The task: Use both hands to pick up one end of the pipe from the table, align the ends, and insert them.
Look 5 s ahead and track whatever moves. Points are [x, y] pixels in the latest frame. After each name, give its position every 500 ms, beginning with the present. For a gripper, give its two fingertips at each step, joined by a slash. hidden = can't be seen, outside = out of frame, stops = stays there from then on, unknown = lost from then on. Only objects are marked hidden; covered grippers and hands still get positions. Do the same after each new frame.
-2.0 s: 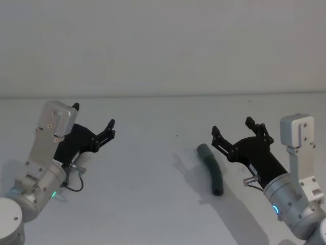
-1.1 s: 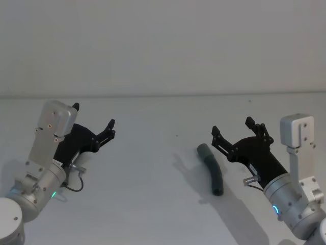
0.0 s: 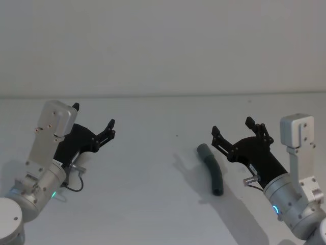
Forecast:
robot's left gripper: [79, 105]/[112, 121] [80, 102]/[112, 119] [84, 97]/[114, 112] [84, 103]/[114, 115] [72, 119]/[104, 129] [58, 127]/[92, 135] [56, 140]/[88, 148] [55, 146]/[87, 153] [55, 151]/[86, 158] [54, 152]/[85, 157] [57, 152]/[80, 156]

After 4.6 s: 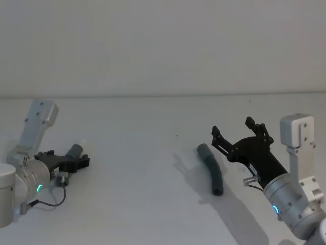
dark pipe with white connector: [70, 163] [69, 163] [68, 162] [67, 162] [67, 162] [67, 162] [69, 160] [72, 157] [83, 149] [94, 141] [101, 136]
robot's left gripper: [54, 152]/[85, 157] [58, 152]/[79, 156] [60, 153]/[77, 155] [62, 153]/[75, 155] [63, 153]/[74, 155] [63, 153]/[74, 155] [63, 153]/[74, 155] [72, 147]/[82, 150] [85, 138]/[94, 143] [99, 130]/[107, 137] [113, 123]/[119, 132]
robot's right gripper: [214, 128]/[247, 118] [214, 128]/[247, 118] [214, 128]/[247, 118] [214, 128]/[247, 118] [214, 128]/[247, 118] [214, 128]/[247, 118] [214, 128]/[247, 118] [214, 128]/[247, 118] [214, 129]/[247, 119] [212, 134]/[243, 125] [207, 146]/[235, 135]

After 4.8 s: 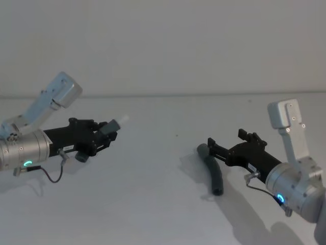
dark pipe with white connector: [99, 137] [105, 136] [110, 135] [114, 134] stops
dark bent pipe: [212, 168] [212, 168] [212, 168] [212, 168] [212, 168] [212, 168] [212, 168] [212, 167] [212, 166] [213, 156] [212, 140]
robot's left gripper: [108, 126]/[115, 134] [121, 121]/[126, 131] [125, 123]/[128, 135] stops
robot's right gripper: [209, 141]/[239, 131] [203, 151]/[231, 141] [201, 155]/[228, 144] [197, 160]/[224, 149] [195, 162]/[221, 151] [194, 164]/[219, 153] [195, 163]/[216, 154] [202, 160]/[210, 157] [203, 160]/[209, 157] [203, 148]/[209, 144] [200, 132]/[205, 127]

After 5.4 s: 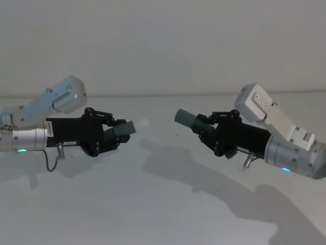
dark bent pipe: [207, 130] [199, 131] [191, 131] [189, 132] [188, 126] [186, 118] [184, 117] [182, 116] [179, 117] [177, 117] [175, 117]
robot's right gripper: [193, 126]/[198, 118] [184, 127]/[187, 118] [180, 136]/[179, 125] [179, 140]/[177, 130] [179, 130]/[177, 120] [177, 123]/[175, 114] [174, 121]/[172, 112] [172, 122]/[170, 113] [170, 122]/[167, 113] [167, 122]/[165, 113] [164, 123]/[162, 113]

